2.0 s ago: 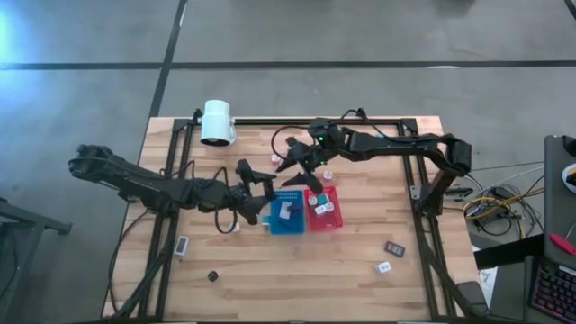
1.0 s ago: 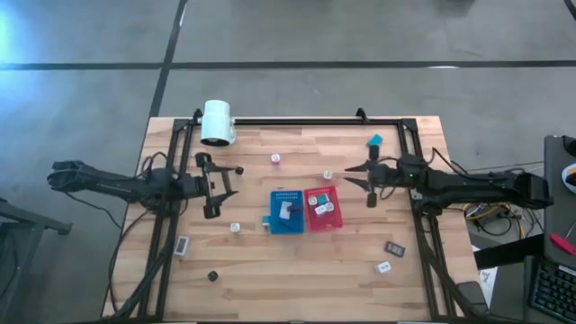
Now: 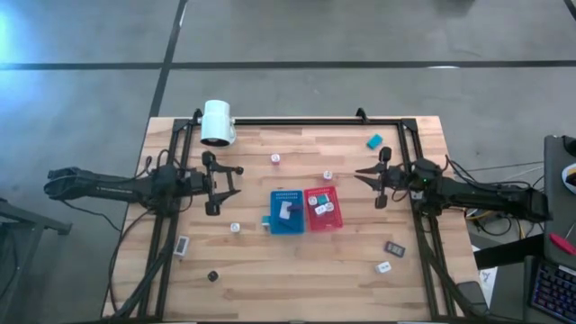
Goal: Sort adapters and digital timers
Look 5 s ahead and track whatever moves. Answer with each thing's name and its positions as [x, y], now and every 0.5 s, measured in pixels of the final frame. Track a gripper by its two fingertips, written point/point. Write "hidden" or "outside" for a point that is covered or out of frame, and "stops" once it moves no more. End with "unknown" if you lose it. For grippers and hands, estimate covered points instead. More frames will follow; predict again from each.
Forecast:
black digital timer: [229, 181] [230, 182] [230, 184] [230, 184] [232, 184] [240, 186] [255, 191] [278, 207] [281, 211] stops
robot's left gripper: [239, 171]/[241, 190] [240, 177]/[239, 196] [240, 175]/[240, 193] [240, 175]/[240, 194] [240, 175]/[240, 194] [241, 175]/[241, 193] [265, 183]/[264, 200] [287, 203]/[285, 219] stops

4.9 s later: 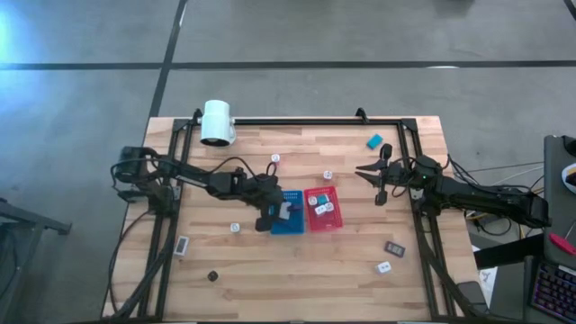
robot's left gripper: [286, 202]/[283, 220] [281, 191]/[278, 209] [246, 187]/[246, 188] [236, 181]/[236, 181] [237, 182]/[237, 183] [237, 182]/[237, 183] [236, 182]/[236, 182] [238, 176]/[238, 176] stops
robot's right gripper: [355, 171]/[356, 168] [355, 172]/[356, 169] [355, 172]/[356, 169] [355, 171]/[356, 169] [355, 171]/[356, 168] [355, 171]/[356, 168] [355, 171]/[356, 168] [355, 171]/[356, 168] [355, 171]/[355, 168] [343, 162]/[343, 160] [340, 162]/[339, 159]

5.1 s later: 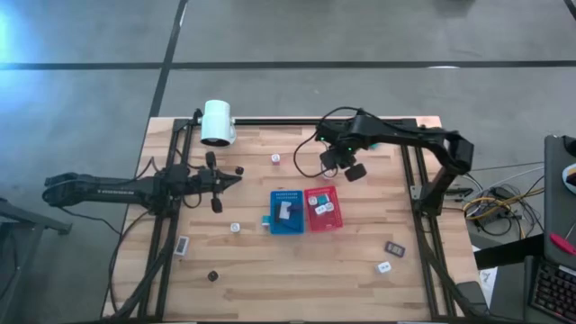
pale pink cube adapter: [328, 176] hidden hidden hidden hidden hidden hidden [335, 199] [332, 206] [332, 212] [337, 215]
robot's right gripper: [339, 163]/[336, 159] [335, 185]/[325, 175] [332, 185]/[321, 175] [334, 183]/[324, 173] [335, 181]/[325, 172] [331, 183]/[322, 176] [333, 177]/[328, 173] [332, 179]/[329, 172] [331, 198]/[327, 191] [331, 201]/[327, 191] [344, 208]/[340, 196]

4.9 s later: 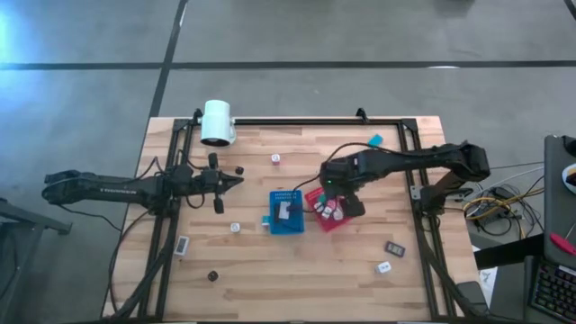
pale pink cube adapter: [337, 215] hidden hidden hidden hidden hidden hidden hidden [331, 227] stops
robot's right gripper: [340, 202]/[337, 190] [348, 226]/[344, 214] [348, 222]/[345, 211] [345, 222]/[344, 222] [339, 231]/[339, 230] [339, 234]/[339, 233] [337, 243]/[335, 235] [326, 243]/[321, 233] [341, 176]/[340, 167] [365, 163]/[365, 162] [363, 168]/[363, 168]

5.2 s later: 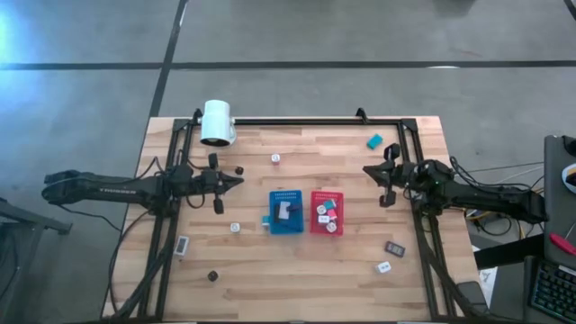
robot's left gripper: [244, 180]/[244, 181] [246, 179]/[246, 179] [248, 181]/[248, 182] [256, 176]/[256, 177] [233, 208]/[233, 208] [203, 239]/[203, 245] [198, 234]/[197, 255] [184, 233]/[184, 256] [184, 233]/[180, 257] [185, 236]/[179, 257] [193, 243]/[187, 259]

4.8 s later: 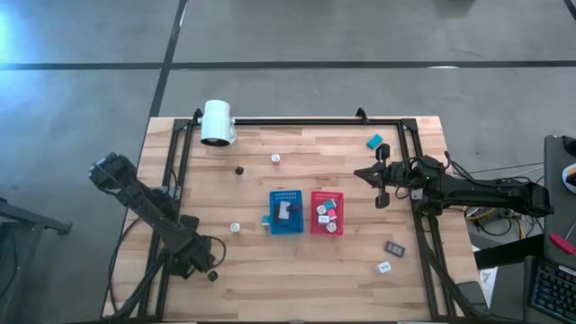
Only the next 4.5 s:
white digital timer: hidden hidden hidden [229, 197] [228, 196] [244, 188] [279, 208] [286, 212] stops
robot's left gripper: [186, 239]/[181, 256] [206, 237]/[199, 254] [243, 213]/[240, 233] [233, 188]/[233, 207] [230, 188]/[230, 206] [246, 179]/[250, 197] [286, 202]/[286, 220] [289, 204]/[290, 222] [292, 195]/[290, 219] [261, 164]/[262, 176]

